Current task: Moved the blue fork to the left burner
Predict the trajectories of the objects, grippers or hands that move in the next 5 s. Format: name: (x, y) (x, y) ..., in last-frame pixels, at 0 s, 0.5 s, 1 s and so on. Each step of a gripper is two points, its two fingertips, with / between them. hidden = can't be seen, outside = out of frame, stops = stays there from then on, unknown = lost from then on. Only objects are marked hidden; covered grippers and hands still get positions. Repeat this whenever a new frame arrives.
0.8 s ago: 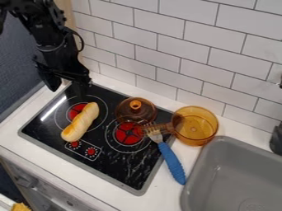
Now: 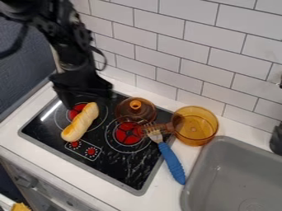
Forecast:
blue-handled fork: (167, 154) (167, 154) (167, 154) (167, 154) (168, 154) (169, 156) (164, 165) (142, 152) (117, 133) (114, 136) (110, 136)
amber transparent saucepan: (188, 126) (188, 126) (188, 126) (188, 126) (188, 126) (188, 126) (188, 126) (177, 127) (173, 130) stops
black robot gripper: (70, 109)/(102, 113) (108, 139)/(145, 136) (139, 158)/(175, 154) (158, 171)/(191, 165) (165, 172)/(189, 168) (167, 174)/(185, 168) (163, 185)/(183, 178) (141, 171)/(160, 162) (117, 152)/(134, 139) (114, 156)/(131, 142) (111, 156)/(128, 141)

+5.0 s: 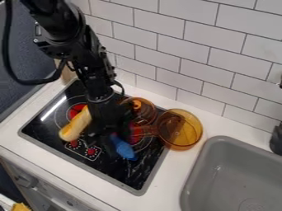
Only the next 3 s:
blue-handled fork: (110, 136) (93, 125) (76, 113) (69, 111) (78, 121) (84, 126) (87, 129)
toy bread loaf: (78, 122) (65, 113) (53, 103) (50, 99) stops
black robot gripper: (111, 156)/(128, 141) (95, 142)/(109, 127) (80, 128)/(90, 113) (75, 128)/(86, 112) (82, 136)/(97, 122) (78, 133)/(100, 118) (75, 131)/(103, 115)

